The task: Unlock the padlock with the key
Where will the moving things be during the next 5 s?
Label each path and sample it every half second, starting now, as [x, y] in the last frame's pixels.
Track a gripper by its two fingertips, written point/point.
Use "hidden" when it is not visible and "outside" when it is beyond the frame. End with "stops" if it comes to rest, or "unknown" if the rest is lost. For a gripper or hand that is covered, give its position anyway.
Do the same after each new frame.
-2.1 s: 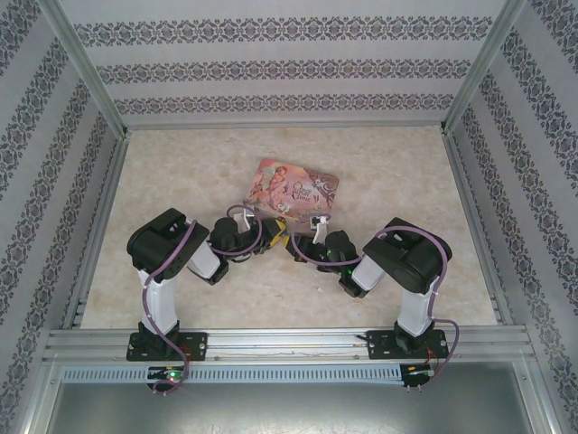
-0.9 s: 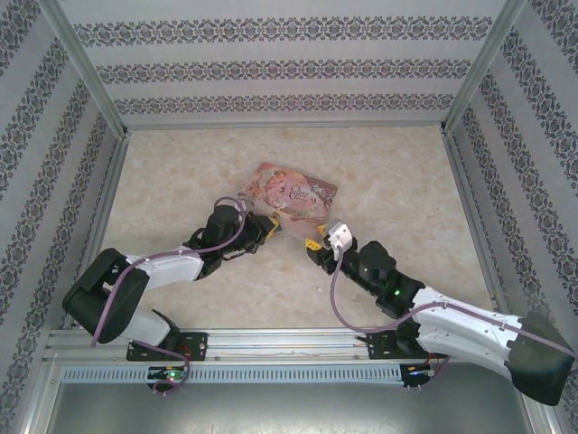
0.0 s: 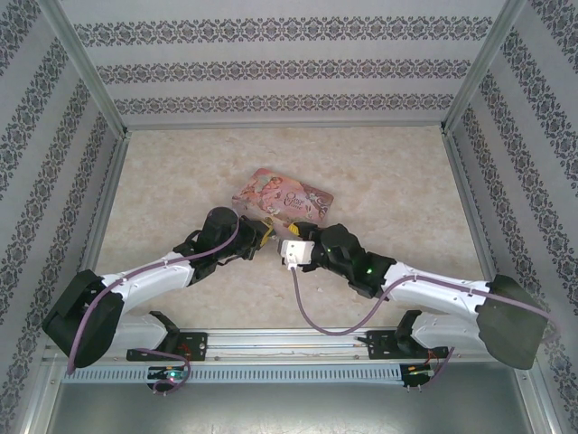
pink illustrated tin box: [283, 203] [283, 203] [282, 203] [282, 202] [281, 201] [281, 202] [283, 204] [284, 206] [285, 207] [290, 208] [295, 210]
small blue padlock: [271, 228] [271, 227] [270, 226] [270, 226] [269, 225] [269, 227] [272, 233] [275, 238] [278, 239] [289, 241] [301, 242]
small silver key: [275, 238] [274, 237] hidden hidden hidden hidden hidden hidden [284, 246] [297, 248] [309, 249]
robot's left gripper: [269, 231]/[270, 230] [271, 229]/[271, 228] [271, 228]/[271, 227] [271, 228]/[271, 227] [268, 227]/[269, 226] [269, 227]/[269, 226] [271, 238]/[272, 237] [272, 241]/[273, 240] [262, 242]/[267, 231] [242, 219]/[253, 211] [233, 212]/[247, 205]
robot's right gripper: [287, 245]/[290, 229] [280, 242]/[282, 230] [276, 240]/[277, 232] [275, 238]/[275, 233] [274, 233]/[274, 233] [274, 233]/[274, 233] [278, 244]/[278, 244] [279, 247]/[279, 247] [281, 247]/[281, 247] [295, 250]/[295, 250] [310, 249]/[310, 249]

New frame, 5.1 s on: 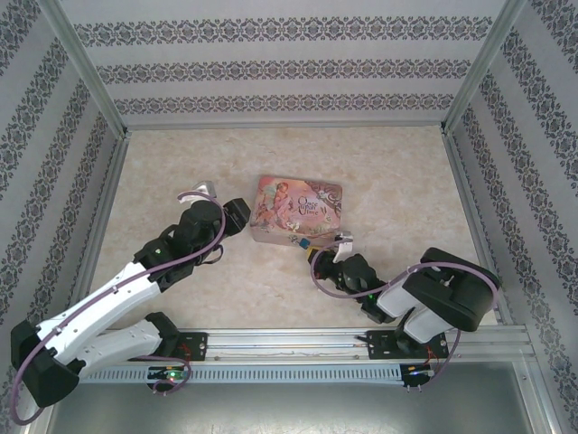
small blue padlock: [303, 242] [295, 243] [286, 244] [283, 242] [283, 242] [283, 242] [283, 242] [285, 241] [294, 238] [298, 236] [298, 236]
small silver key: [312, 250] [297, 252] [282, 254] [275, 249] [275, 249] [275, 249] [275, 248] [277, 247] [286, 245] [291, 243] [291, 243]
robot's left gripper: [230, 211]/[244, 204] [226, 211]/[239, 204] [225, 212]/[240, 205] [222, 209]/[249, 201] [220, 203]/[241, 190] [238, 200]/[253, 189] [248, 203]/[260, 194] [251, 208]/[261, 202] [252, 222]/[262, 217] [252, 230]/[262, 224] [245, 225]/[258, 219]
robot's right gripper: [310, 248]/[310, 248] [303, 247]/[303, 247] [303, 251]/[307, 252] [314, 242]/[326, 244] [335, 239]/[353, 243] [322, 250]/[339, 255] [313, 244]/[329, 249] [300, 233]/[317, 238] [306, 220]/[325, 223] [306, 213]/[324, 215] [314, 212]/[333, 211]

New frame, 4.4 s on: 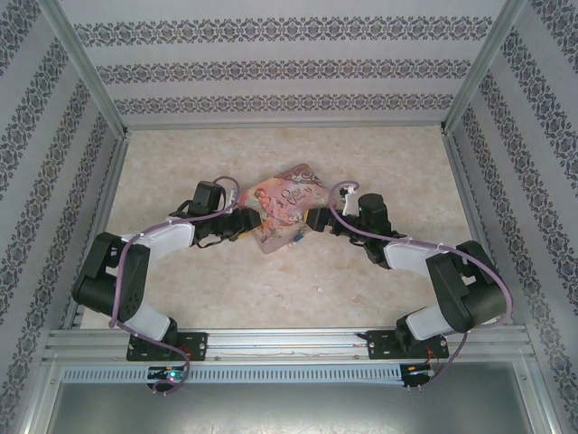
robot's left gripper: [252, 230]/[262, 224] [248, 228]/[260, 222] [249, 209]/[261, 204] [270, 213]/[280, 208] stops
robot's right gripper: [306, 214]/[324, 216] [312, 212]/[330, 212] [311, 217]/[327, 216] [300, 229]/[311, 226] [296, 234]/[306, 231] [295, 235]/[303, 231] [297, 236]/[301, 234] [299, 237]/[300, 237] [300, 238]/[300, 238] [302, 235]/[302, 235] [306, 230]/[306, 230]

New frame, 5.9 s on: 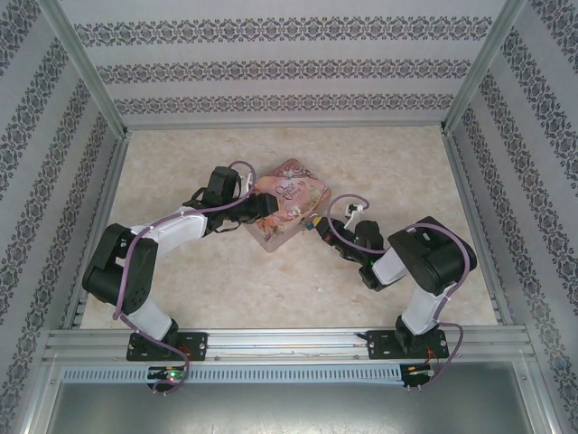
small blue padlock: [310, 224] [321, 224] [328, 225] [336, 227] [342, 233] [346, 238] [348, 245] [341, 266] [329, 285] [322, 292] [323, 295]
small silver key: [303, 231] [314, 230] [322, 231] [331, 235] [337, 240] [341, 245] [344, 253] [338, 275] [328, 296] [322, 303] [323, 305]
robot's left gripper: [271, 213]/[280, 208] [268, 216]/[278, 211] [248, 204]/[263, 202] [213, 203]/[241, 207] [197, 217]/[228, 230] [201, 215]/[231, 230] stops
robot's right gripper: [316, 220]/[316, 220] [327, 220]/[327, 220] [335, 218]/[335, 218] [343, 222]/[343, 222] [349, 228]/[349, 228] [352, 233]/[352, 233] [354, 237]/[354, 237] [344, 263]/[344, 263] [329, 280]/[329, 280] [324, 286]/[324, 286] [323, 288]/[323, 288]

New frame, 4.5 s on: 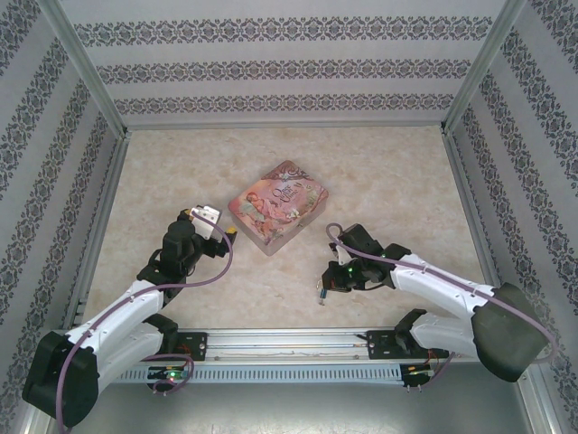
robot's left gripper: [199, 213]/[230, 227] [199, 213]/[230, 227] [199, 213]/[230, 227] [199, 213]/[230, 227] [198, 211]/[228, 225] [192, 207]/[224, 222] [190, 207]/[222, 221] [186, 206]/[219, 220] [182, 206]/[216, 219] [181, 207]/[215, 220] [175, 209]/[209, 218]
robot's right gripper: [324, 286]/[324, 286] [323, 288]/[323, 288] [323, 290]/[324, 290] [321, 285]/[329, 286] [333, 260]/[343, 261] [363, 228]/[384, 230] [382, 216]/[408, 219] [386, 214]/[417, 220] [382, 205]/[412, 208] [376, 204]/[406, 205] [378, 196]/[407, 198]

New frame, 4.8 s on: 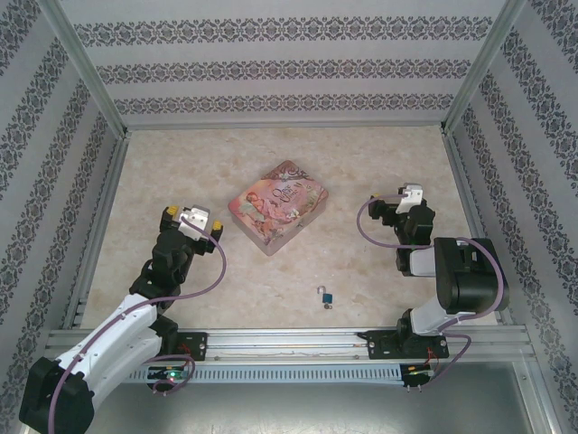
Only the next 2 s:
robot's left gripper: [180, 208]/[213, 220] [163, 211]/[199, 215] [160, 212]/[195, 214] [170, 210]/[202, 213] [174, 209]/[205, 211]

